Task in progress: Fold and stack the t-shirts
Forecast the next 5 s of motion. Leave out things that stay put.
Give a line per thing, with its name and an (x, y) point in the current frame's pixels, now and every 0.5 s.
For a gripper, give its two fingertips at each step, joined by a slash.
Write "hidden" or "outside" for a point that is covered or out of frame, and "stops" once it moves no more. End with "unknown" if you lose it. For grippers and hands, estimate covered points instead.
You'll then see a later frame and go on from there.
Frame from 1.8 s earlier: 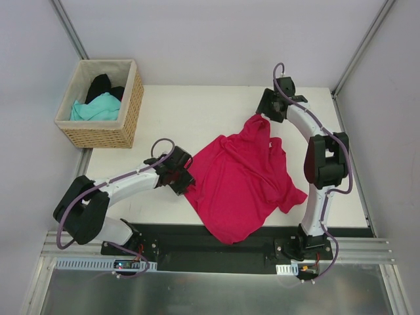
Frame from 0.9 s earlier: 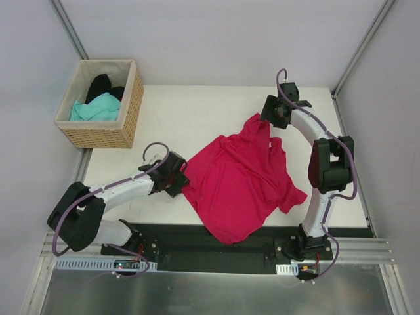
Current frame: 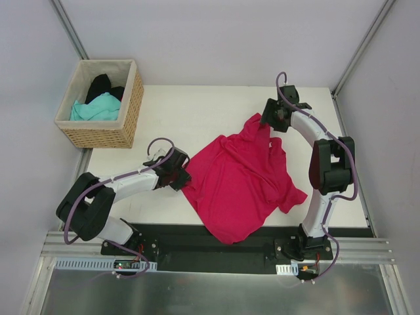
red t-shirt: (241, 179) (239, 179) (232, 178) (225, 178) (224, 180) (227, 186) (225, 186) (229, 185) (226, 182) stops
wicker basket of clothes: (100, 104) (100, 104) (100, 104) (100, 104) (107, 101) (112, 97) (109, 100) stops
robot's left gripper: (185, 183)/(189, 179) (182, 174)/(182, 174) (154, 171)/(154, 170) (145, 163)/(145, 163) (155, 149)/(156, 149) (165, 147)/(165, 147) (148, 152)/(149, 152) (183, 139)/(183, 139) (158, 132)/(158, 132) (158, 138)/(159, 138) (160, 140)/(160, 140)
robot's right gripper: (261, 124)/(274, 129) (262, 124)/(274, 129) (265, 143)/(279, 147) (258, 150)/(272, 153) (271, 176)/(271, 176) (278, 186)/(280, 187) (277, 139)/(285, 141) (280, 147)/(287, 150) (271, 147)/(277, 150) (261, 133)/(268, 137) (257, 136)/(260, 138)

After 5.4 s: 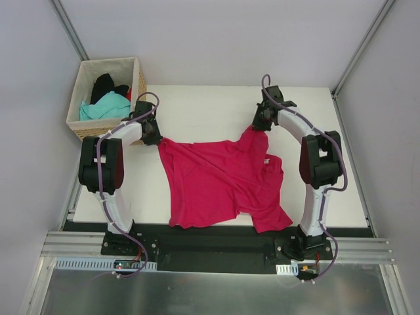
red t-shirt: (224, 179) (224, 180) (224, 180) (224, 180) (224, 180) (224, 177) (223, 136) (226, 87) (244, 74) (243, 90) (238, 94)
robot's left gripper: (160, 143)/(160, 142) (159, 146)/(160, 146) (160, 147)/(160, 146) (160, 147)/(160, 146) (160, 147)/(160, 146) (161, 139)/(161, 139) (156, 95)/(157, 94) (142, 27)/(143, 27) (141, 33)/(142, 32) (139, 41)/(139, 41) (135, 50)/(135, 50)
robot's right gripper: (252, 130)/(252, 130) (233, 138)/(249, 142) (244, 129)/(257, 134) (241, 137)/(250, 141) (242, 139)/(245, 141) (250, 128)/(250, 128) (272, 79)/(272, 79) (317, 16)/(317, 16) outside (347, 13)/(347, 13) (350, 1)/(350, 1)

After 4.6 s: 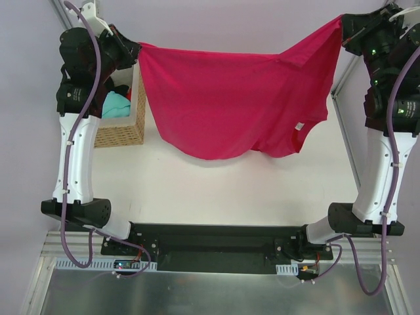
red t-shirt: (241, 96) (236, 94) (235, 88) (237, 80) (244, 79) (262, 89) (231, 155) (224, 164) (224, 155) (223, 150) (223, 150)
robot's left gripper: (139, 44)/(139, 44) (135, 50)/(136, 49) (141, 42)/(141, 42) (136, 29)/(136, 29) (139, 24)/(140, 24) (110, 33)/(111, 33) (119, 56)/(120, 56) (158, 115)/(158, 114) (166, 96)/(166, 96) (159, 99)/(176, 93) (171, 87)/(190, 81)
robot's right gripper: (346, 15)/(346, 15) outside (334, 5)/(334, 5) outside outside (416, 24)/(416, 24) (372, 58)/(372, 58) (304, 104)/(304, 104) (289, 98)/(289, 98) (276, 86)/(290, 94) (271, 83)/(286, 93)

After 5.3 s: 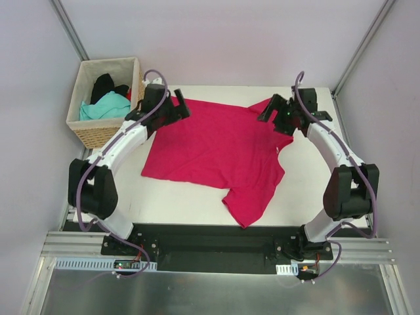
red t-shirt: (223, 150) (223, 150) (223, 150) (224, 150) (229, 154) (232, 157) stops
robot's left gripper: (170, 119)/(189, 111) (146, 155)/(161, 144) (140, 164)/(153, 154) (139, 169)/(153, 158) (138, 170)/(152, 160) (139, 171)/(154, 160) (140, 165)/(155, 154) stops
robot's right gripper: (258, 119)/(274, 129) (262, 160)/(281, 169) (268, 174)/(284, 182) (276, 185)/(278, 186) (292, 190)/(292, 190) (284, 117)/(304, 127) (262, 108)/(275, 121) (261, 101)/(274, 113) (260, 102)/(272, 114) (258, 97)/(268, 108) (247, 84)/(258, 95)

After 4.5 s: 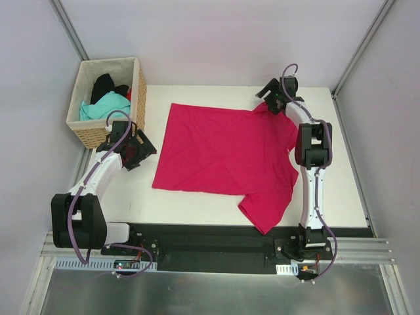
robot's left gripper: (140, 163)/(155, 152) (140, 164)/(155, 152) (140, 163)/(155, 152) (140, 165)/(155, 153) (139, 166)/(155, 155) (151, 151)/(169, 143) (166, 171)/(184, 164) (164, 160)/(182, 153) (176, 115)/(195, 111) (177, 115)/(194, 108) (176, 115)/(190, 105)
robot's right gripper: (257, 95)/(267, 107) (247, 84)/(258, 95) (255, 79)/(268, 90) (253, 96)/(267, 106) (248, 84)/(260, 93) (286, 97)/(306, 108) (275, 190)/(296, 201) (274, 147)/(296, 157) (274, 118)/(292, 128) (272, 120)/(287, 130) (274, 118)/(288, 128)

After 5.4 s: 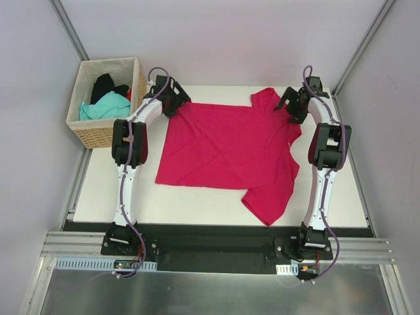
red t-shirt: (234, 150) (237, 144) (238, 141) stops
robot's left gripper: (178, 112)/(191, 101) (180, 108)/(192, 95) (181, 105)/(191, 92) (178, 104)/(189, 91) (168, 80)/(183, 70) (156, 170)/(170, 159) (160, 151)/(175, 139) (160, 145)/(176, 135) (156, 179)/(170, 168) (156, 178)/(168, 167) (154, 175)/(169, 163)
robot's right gripper: (275, 111)/(289, 121) (277, 104)/(290, 115) (280, 97)/(292, 108) (279, 92)/(291, 104) (299, 54)/(314, 65) (285, 173)/(299, 189) (287, 152)/(302, 168) (280, 131)/(296, 145) (273, 187)/(289, 202) (275, 179)/(294, 192) (273, 178)/(294, 188)

